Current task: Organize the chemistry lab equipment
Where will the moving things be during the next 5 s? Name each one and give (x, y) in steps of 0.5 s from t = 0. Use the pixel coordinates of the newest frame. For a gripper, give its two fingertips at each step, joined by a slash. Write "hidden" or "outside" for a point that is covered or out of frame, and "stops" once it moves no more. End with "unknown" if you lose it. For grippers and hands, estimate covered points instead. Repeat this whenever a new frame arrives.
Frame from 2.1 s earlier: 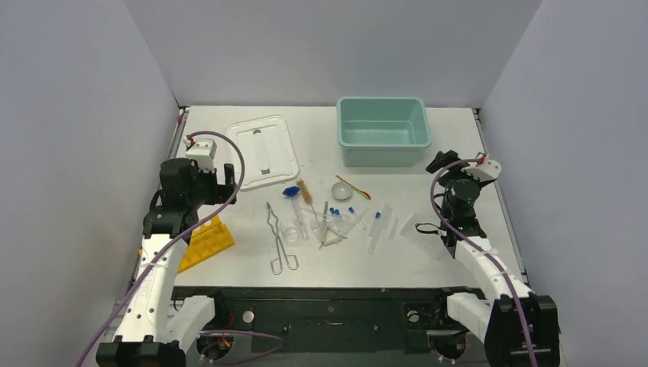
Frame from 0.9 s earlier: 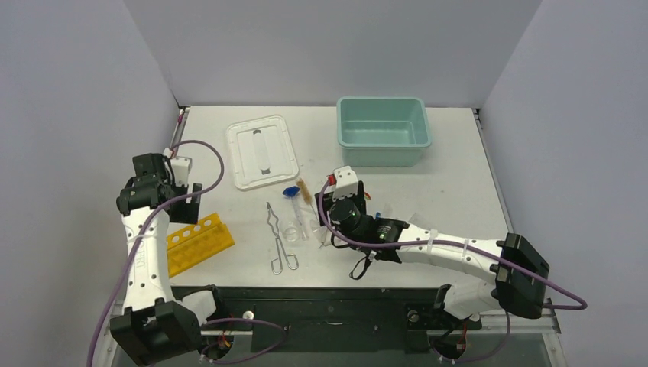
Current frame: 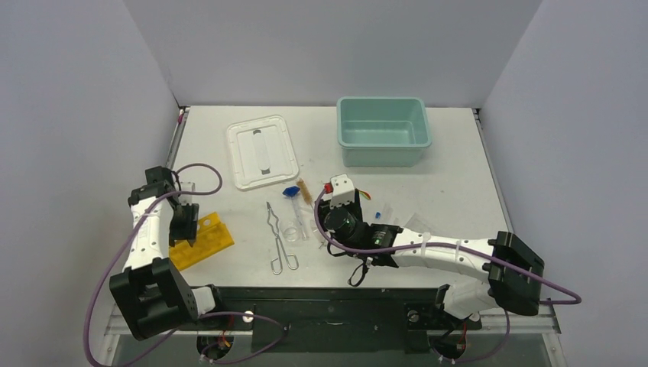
yellow test tube rack: (197, 243) (198, 233) (203, 224) (205, 222) (205, 223) (205, 223) (206, 223) (206, 223) (208, 223) (216, 221) (225, 220)
robot's left gripper: (179, 244)/(192, 244) (186, 228)/(198, 230) (225, 207)/(236, 213) (211, 182)/(233, 183) (208, 209)/(223, 205) (206, 201)/(220, 197) (213, 203)/(226, 200) (212, 204)/(227, 200) (216, 202)/(233, 200) (245, 195)/(261, 194) (249, 204)/(271, 198)
robot's right gripper: (323, 211)/(339, 207) (325, 209)/(341, 205) (347, 206)/(363, 204) (349, 204)/(364, 203) (348, 212)/(362, 211) (346, 214)/(358, 213) (346, 215)/(358, 213) (346, 215)/(358, 213) (346, 215)/(358, 213) (349, 213)/(361, 212) (334, 208)/(344, 207)

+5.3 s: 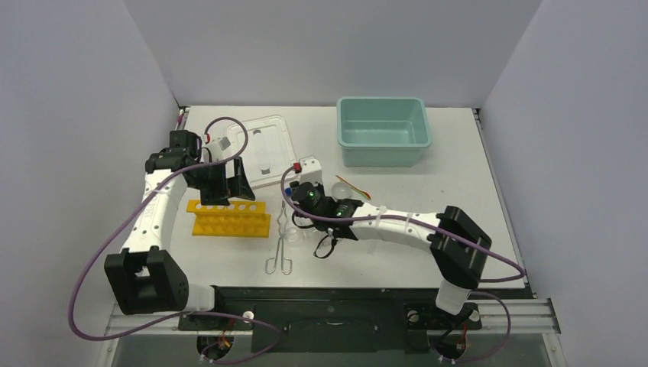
graduated cylinder with blue base: (298, 211) (301, 210) (312, 205) stops
large clear test tube: hidden hidden hidden hidden hidden hidden hidden hidden hidden (340, 174) (296, 169)
robot's left gripper: (232, 203)/(255, 198) (214, 199)/(240, 198) (197, 201)/(225, 199) (197, 200)/(225, 199) (197, 200)/(225, 199) (193, 200)/(222, 199) (190, 200)/(220, 199) (189, 200)/(218, 199) (190, 194)/(219, 194) (215, 185)/(238, 188) (250, 186)/(264, 200)
robot's right gripper: (298, 199)/(305, 198) (295, 211)/(301, 209) (301, 207)/(307, 206) (307, 200)/(318, 198) (364, 199)/(371, 200) (382, 222)/(385, 223) (377, 223)/(381, 224) (375, 224)/(379, 225) (376, 225)/(379, 226) (354, 191)/(357, 192) (294, 185)/(297, 184)

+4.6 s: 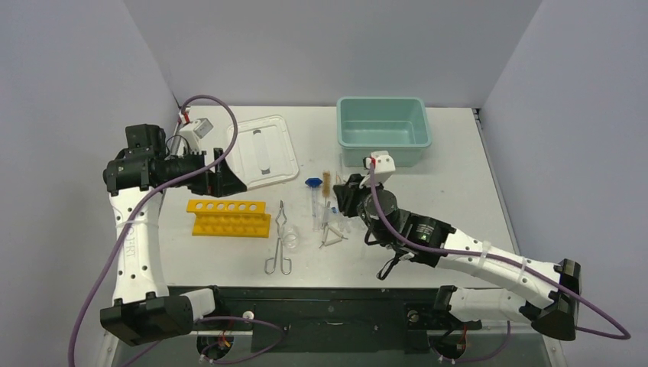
large clear test tube: (340, 174) (284, 166) (272, 161) (266, 160) (262, 160) (262, 163) (262, 165) (262, 166) hidden hidden hidden
robot's left gripper: (227, 184)/(246, 188) (254, 186)/(267, 203) (263, 190)/(272, 208) (268, 196)/(269, 198) (265, 195)/(266, 198) (262, 199)/(263, 201) (261, 199)/(263, 201) (259, 198)/(262, 202) (230, 182)/(254, 194) (162, 197)/(193, 192) (148, 211)/(181, 206)
robot's right gripper: (336, 188)/(339, 187) (285, 185)/(288, 183) (265, 179)/(268, 177) (259, 177)/(262, 176) (258, 167)/(270, 163) (268, 160)/(284, 152) (258, 172)/(269, 167) (255, 170)/(258, 169) (290, 172)/(293, 171) (306, 172)/(309, 171) (306, 178)/(309, 177)

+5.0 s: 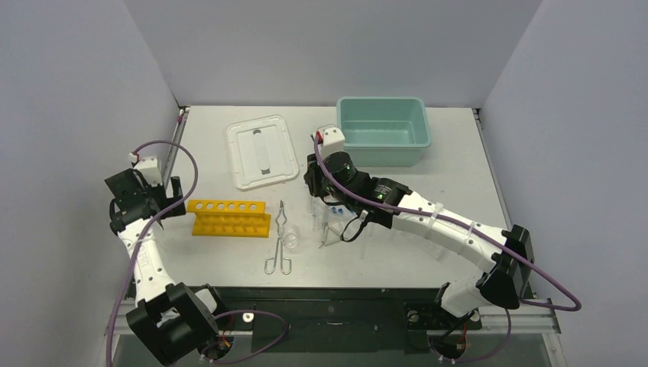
yellow test tube rack: (230, 219) (232, 219) (242, 219) (243, 219) (243, 219) (243, 219) (246, 219) (254, 218) stops
robot's left gripper: (148, 210)/(181, 205) (152, 208)/(183, 204) (177, 215)/(205, 220) (189, 217)/(214, 229) (175, 203)/(201, 208) (165, 199)/(190, 199) (179, 200)/(204, 203) (193, 214)/(216, 223) (168, 211)/(195, 214) (171, 225)/(196, 224) (171, 226)/(195, 224)
robot's right gripper: (306, 177)/(309, 176) (305, 179)/(309, 178) (309, 176)/(312, 175) (306, 178)/(309, 177) (304, 179)/(307, 178) (303, 182)/(306, 181) (302, 185)/(305, 184) (297, 187)/(300, 185) (244, 178)/(248, 176) (221, 188)/(224, 186) (218, 183)/(220, 181)

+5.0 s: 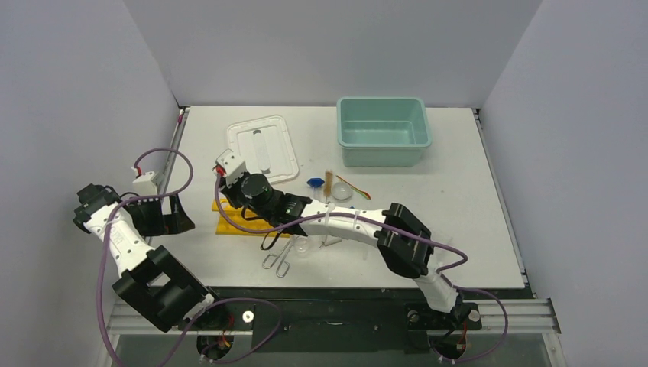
robot's right gripper: (218, 185)/(221, 182) (220, 188)/(223, 186) (225, 201)/(227, 199) (227, 207)/(229, 205) (225, 214)/(230, 208) (232, 204)/(244, 191) (314, 200)/(321, 198) (338, 222)/(344, 221) (367, 223)/(373, 223) (380, 220)/(384, 221) (387, 223)/(392, 224)

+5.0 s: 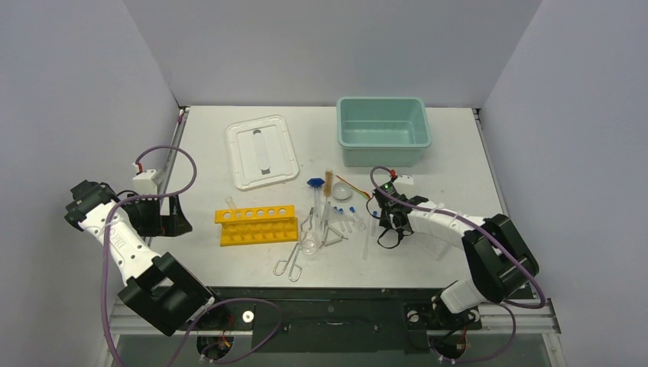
slim clear test tube: hidden hidden hidden (328, 173) (299, 154) (282, 156) (276, 159) (274, 161) (272, 165) (271, 169) (270, 172)
robot's left gripper: (167, 227)/(192, 227) (167, 226)/(192, 227) (174, 212)/(199, 217) (205, 164)/(226, 175) (269, 159)/(279, 174) (276, 169)/(281, 179) (278, 173)/(279, 179) (277, 179)/(277, 180) (274, 183)/(274, 184) (272, 186)/(272, 187) (272, 190)/(272, 191)
robot's right gripper: (387, 223)/(392, 224) (386, 218)/(387, 218) (374, 203)/(374, 203) (329, 182)/(330, 182) (296, 162)/(297, 161) (281, 165)/(282, 165) (276, 167)/(277, 167) (273, 170)/(274, 169) (272, 167)/(281, 161) (268, 175)/(276, 168) (268, 177)/(272, 174)

